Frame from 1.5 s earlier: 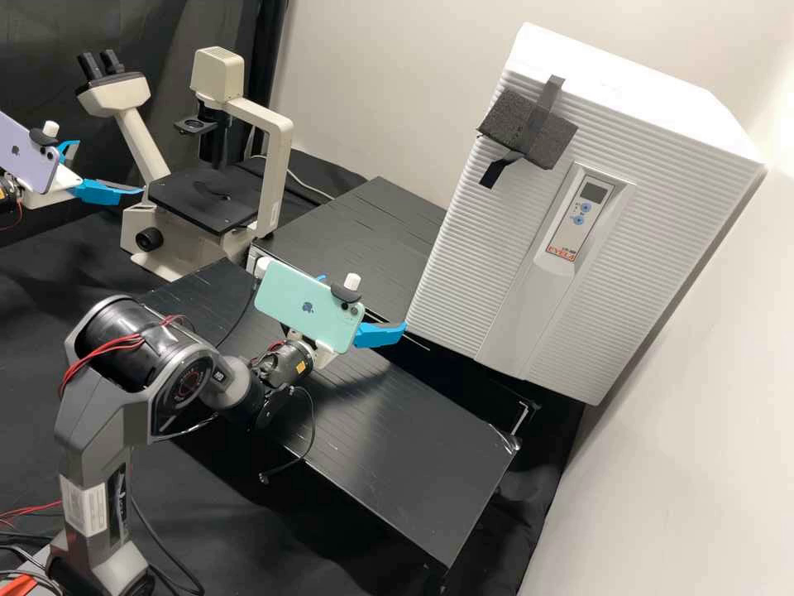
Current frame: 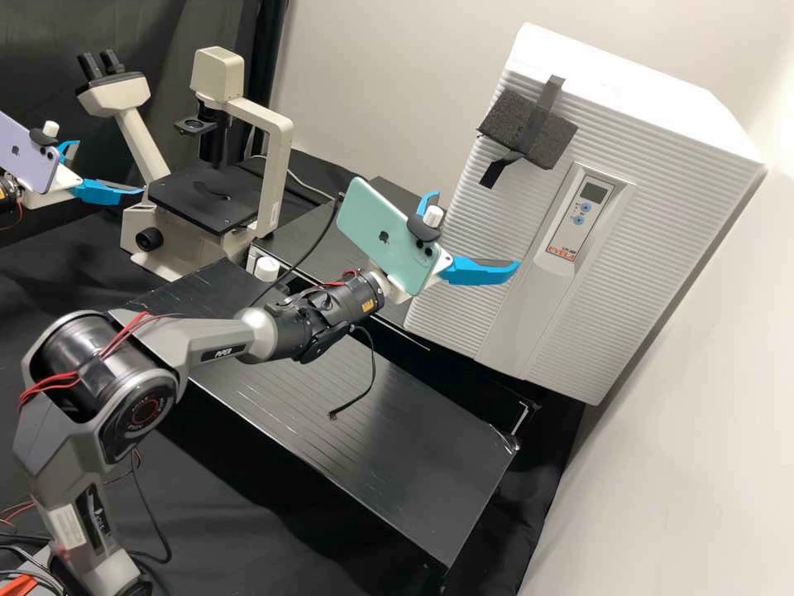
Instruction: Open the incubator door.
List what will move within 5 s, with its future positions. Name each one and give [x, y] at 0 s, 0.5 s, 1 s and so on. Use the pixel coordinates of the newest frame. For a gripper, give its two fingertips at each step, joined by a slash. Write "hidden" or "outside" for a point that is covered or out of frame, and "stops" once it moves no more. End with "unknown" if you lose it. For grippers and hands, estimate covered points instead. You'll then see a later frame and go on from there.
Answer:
white ribbed incubator door: [571, 238] [571, 238] [571, 238] [571, 238] [571, 238] [571, 238] [571, 238] [571, 241] [573, 248] [578, 258] [587, 271]
robot's right gripper: [509, 271]/[432, 201] [506, 247]/[427, 182] [513, 264]/[440, 199] [505, 253]/[462, 211] [500, 249]/[456, 209] [495, 245]/[449, 207] [494, 245]/[448, 206] [498, 253]/[450, 213] [509, 302]/[430, 229] [523, 336]/[447, 258] [530, 381]/[467, 282]

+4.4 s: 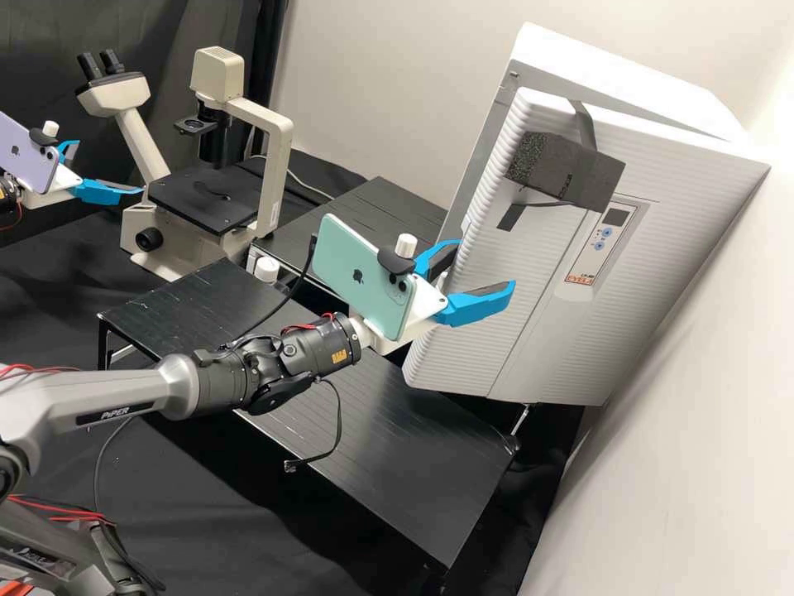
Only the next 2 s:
white ribbed incubator door: [576, 256] [585, 268] [593, 278] stops
robot's right gripper: [520, 333]/[443, 253] [530, 368]/[463, 277] [522, 437]/[483, 304] [498, 412]/[457, 278] [421, 249]/[321, 162]

